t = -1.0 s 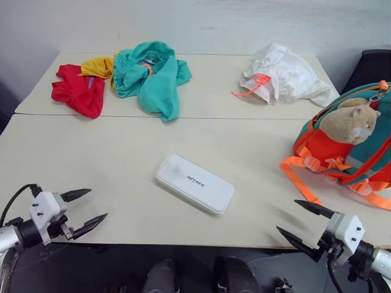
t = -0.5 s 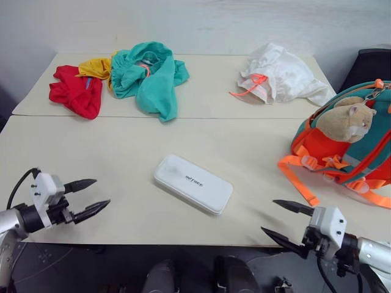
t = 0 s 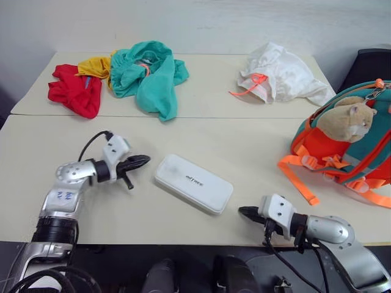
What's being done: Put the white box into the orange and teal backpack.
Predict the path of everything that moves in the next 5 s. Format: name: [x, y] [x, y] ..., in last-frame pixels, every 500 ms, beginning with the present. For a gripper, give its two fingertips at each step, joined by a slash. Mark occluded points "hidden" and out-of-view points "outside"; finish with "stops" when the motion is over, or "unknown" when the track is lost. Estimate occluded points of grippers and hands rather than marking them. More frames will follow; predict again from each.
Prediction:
white box: [194, 184] [197, 186] [202, 182] [205, 182] [209, 184] [211, 187] [211, 187] [210, 187] [201, 184] [188, 174] [170, 162]
orange and teal backpack: [353, 138] [353, 138] [353, 138] [353, 138] [353, 138] [353, 138] [353, 138] [353, 138] [353, 138] [353, 138] [341, 137]
tan plush hamster keychain: [346, 121] [346, 121] [346, 121] [346, 121] [346, 121] [346, 121] [346, 121] [346, 121] [346, 121] [346, 121] [326, 122]
left gripper: [150, 157]/[150, 159] [161, 170]/[161, 172] [161, 185]/[161, 187] [155, 171]/[155, 173] [171, 169]/[171, 171] [165, 177]/[165, 178] [150, 183]/[149, 185] [183, 181]/[178, 185] [186, 182]/[183, 184] [171, 174]/[170, 178] [152, 166]/[155, 170]
right gripper: [238, 209]/[238, 211] [235, 198]/[235, 200] [247, 186]/[247, 188] [253, 186]/[253, 188] [249, 185]/[249, 186] [250, 180]/[250, 182] [264, 193]/[264, 194] [248, 186]/[248, 187] [247, 186]/[247, 188] [265, 193]/[264, 197] outside

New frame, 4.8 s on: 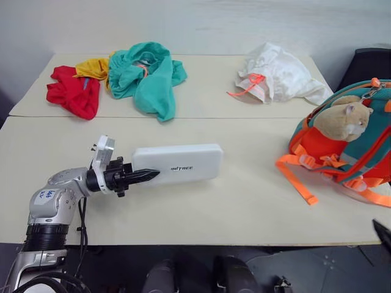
white box: [177, 165] [159, 158] [142, 152] [125, 145] [134, 135] [147, 131] [194, 137] [238, 126] hidden hidden hidden
orange and teal backpack: [353, 138] [323, 136] [293, 134] [252, 142] [251, 144] [251, 146] [256, 147] [258, 147] [258, 146] [258, 145] [254, 144]
tan plush hamster keychain: [346, 121] [296, 123] [246, 125] [192, 145] [201, 150] [208, 155] [210, 159] [211, 161] [212, 158] [212, 156] [187, 136]
left gripper: [158, 168]/[161, 172] [143, 163]/[145, 166] [127, 158]/[130, 161] [112, 153]/[115, 156] [117, 147]/[121, 150] [126, 145]/[130, 149] [173, 145]/[174, 156] [210, 129]/[208, 149] [178, 133]/[173, 161] [208, 138]/[207, 173] [189, 126]/[191, 143]
right gripper: outside outside outside [218, 179]/[214, 184] [224, 179]/[221, 184] [230, 179]/[226, 184] [232, 181]/[229, 186] [235, 182]/[232, 187] [236, 176]/[233, 181] [233, 173]/[230, 177] [233, 172]/[230, 177]

